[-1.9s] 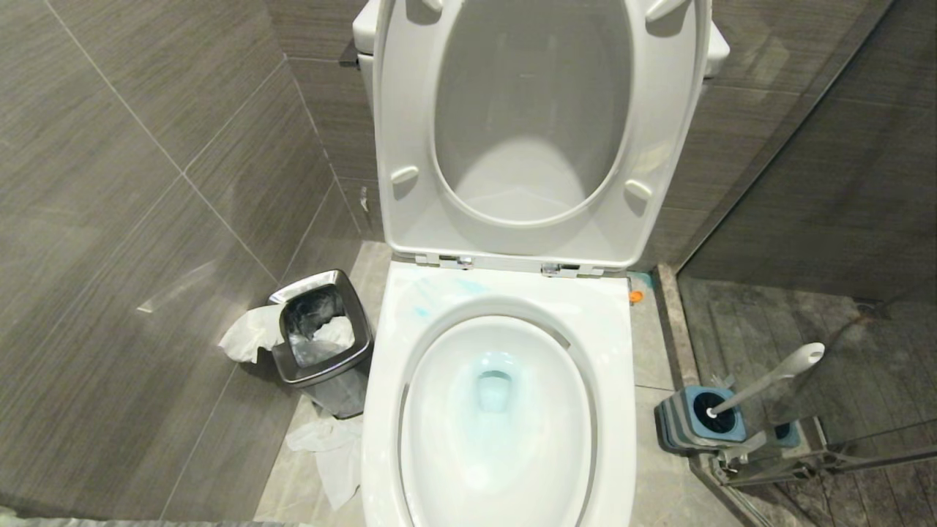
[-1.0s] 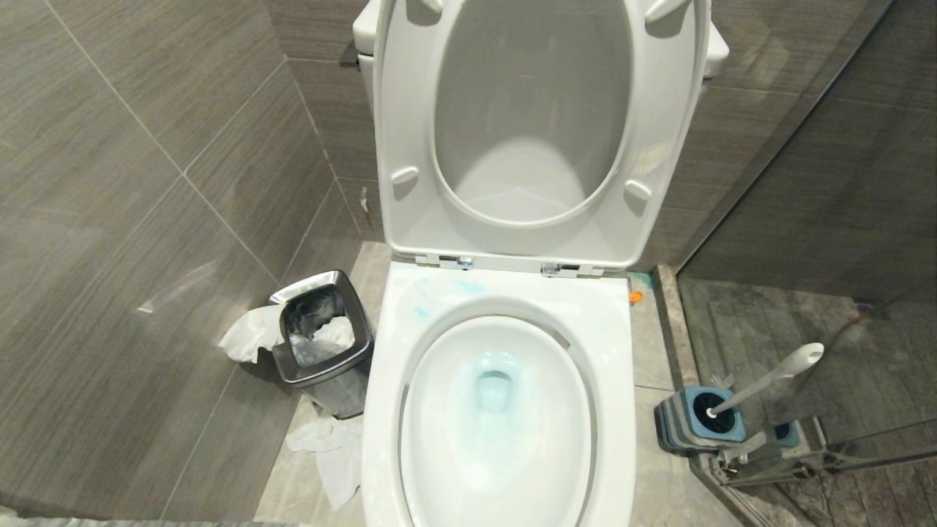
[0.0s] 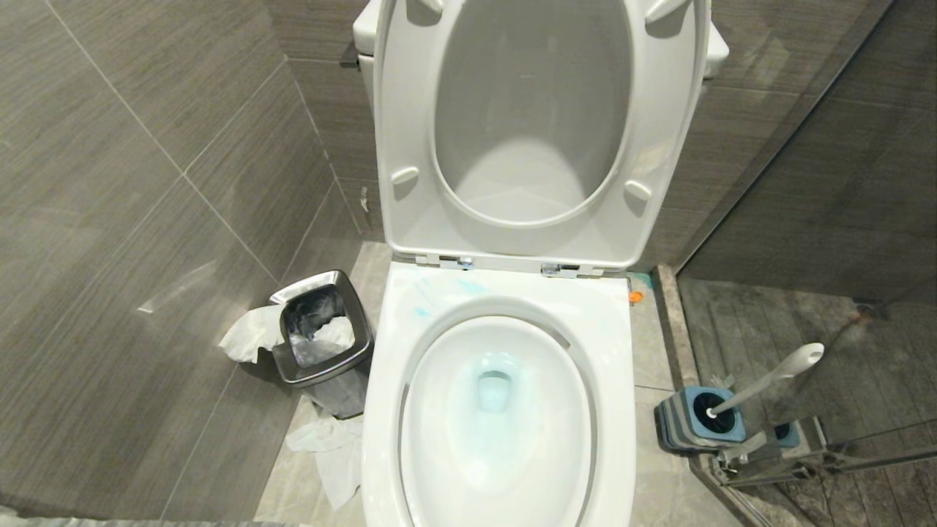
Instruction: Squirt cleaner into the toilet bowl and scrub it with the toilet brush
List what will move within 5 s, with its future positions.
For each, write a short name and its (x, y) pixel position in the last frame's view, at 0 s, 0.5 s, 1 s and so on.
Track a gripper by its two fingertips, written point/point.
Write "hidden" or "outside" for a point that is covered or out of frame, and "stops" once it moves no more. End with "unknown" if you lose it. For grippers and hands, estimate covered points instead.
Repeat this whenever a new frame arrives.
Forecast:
white toilet lid: (533, 111) (533, 111) (533, 111) (533, 111) (533, 111) (533, 111) (533, 111) (535, 108) (541, 99) (549, 90) (550, 88)
white toilet seat ring: (531, 123) (531, 123) (531, 123) (531, 123) (531, 123) (531, 123) (531, 123) (533, 121) (539, 114) (547, 108) (549, 107)
chrome flush lever: (348, 56) (348, 56) (348, 56) (348, 56) (348, 56) (348, 56) (348, 56) (345, 48) (331, 20) hidden hidden
robot's left gripper: outside outside outside outside outside (101, 70)/(103, 70) (179, 25)/(181, 25) (222, 1)/(224, 1) (240, 2)/(242, 2) outside outside

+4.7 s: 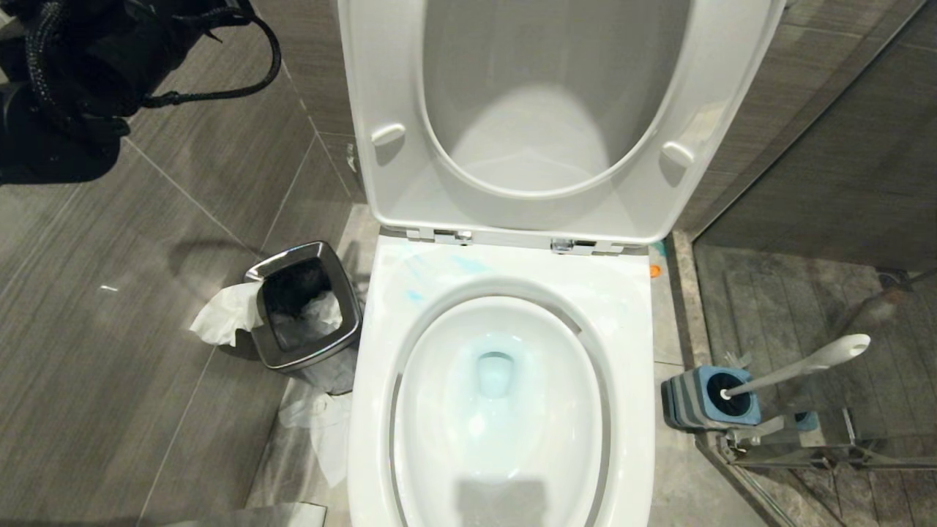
robot's left gripper: outside outside outside outside (349, 24)/(351, 23) (369, 50)/(371, 50) (370, 53)/(372, 53) (367, 47)/(369, 47) (364, 41)/(366, 41) (361, 29)/(363, 29) outside

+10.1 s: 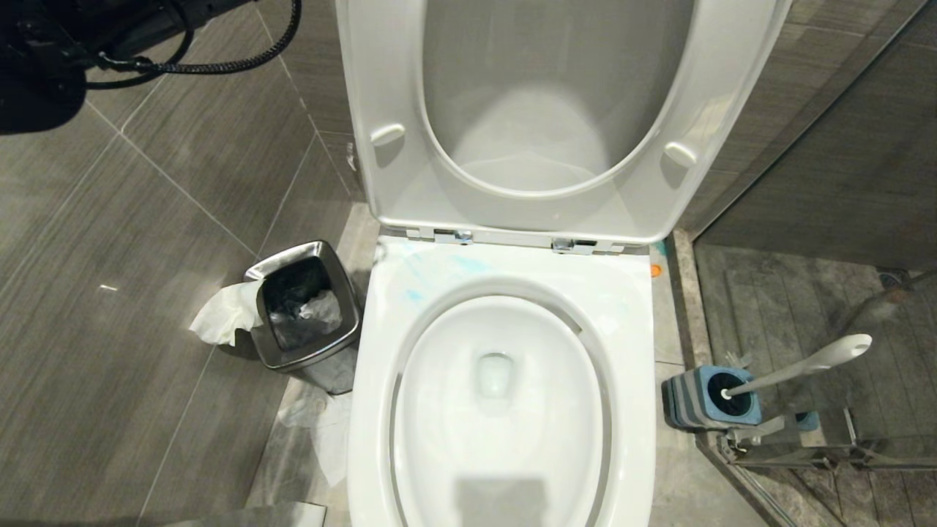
white toilet lid: (553, 88) (556, 88) (558, 88) (561, 89) (562, 90) (564, 90) (567, 91) (570, 93) (575, 95) (586, 108) (578, 315)
white toilet seat ring: (552, 107) (554, 107) (556, 107) (558, 107) (560, 107) (561, 107) (564, 107) (567, 107) (572, 107) (583, 115) (575, 330)
robot's left gripper: outside outside outside outside outside outside outside outside (390, 6)/(391, 4) (364, 98)/(366, 96) (314, 269)/(315, 269)

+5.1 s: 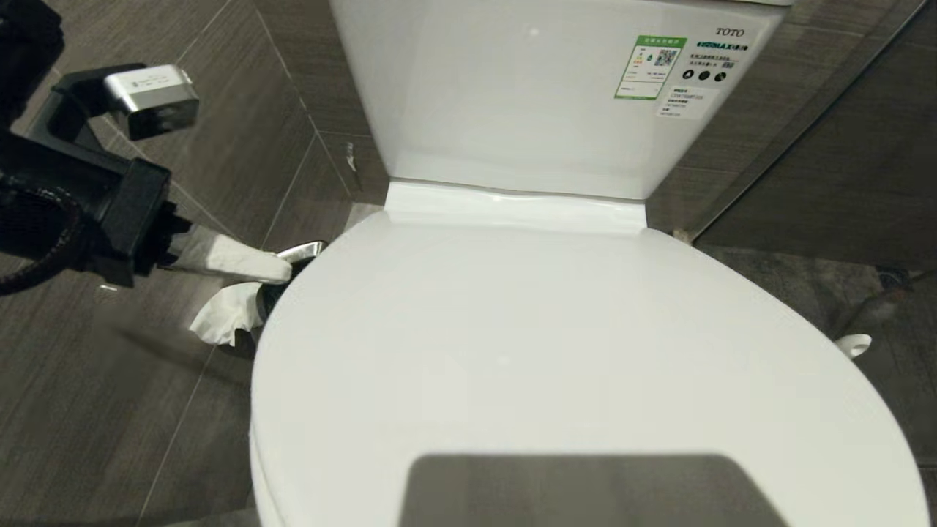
white toilet lid: (574, 384) (569, 387) (555, 381) (535, 360) (522, 349) (519, 353) (517, 357) (517, 362) (517, 367) (516, 375) (514, 389)
white toilet seat ring: (571, 401) (568, 407) (555, 409) (534, 401) (520, 396) (518, 397) (515, 398) (515, 402) (515, 406) (515, 410) (512, 415)
chrome flush lever: hidden hidden hidden hidden (370, 108) (373, 118) (376, 127) stops
robot's left gripper: (285, 276)/(286, 275) (223, 249)/(224, 248) (213, 256)/(214, 256) (201, 283)/(202, 282) (195, 286)/(196, 286) (194, 292)/(195, 292) (231, 296)/(233, 296) (307, 267)/(309, 268) (366, 296)/(368, 297) (416, 346)/(418, 347) (440, 378)/(442, 379)

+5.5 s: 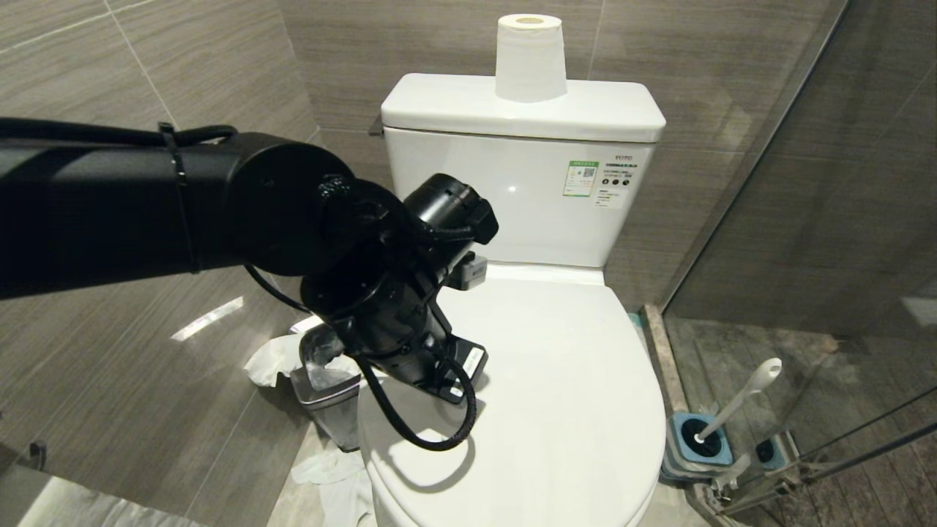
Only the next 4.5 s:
robot's left gripper: (450, 382)/(452, 383) (459, 403)/(461, 404) (467, 426)/(469, 427) (482, 449)/(484, 450) (485, 459)/(487, 459) (490, 445)/(492, 446) (459, 340)/(462, 340) (294, 284)/(296, 284) (84, 219)/(87, 219) outside

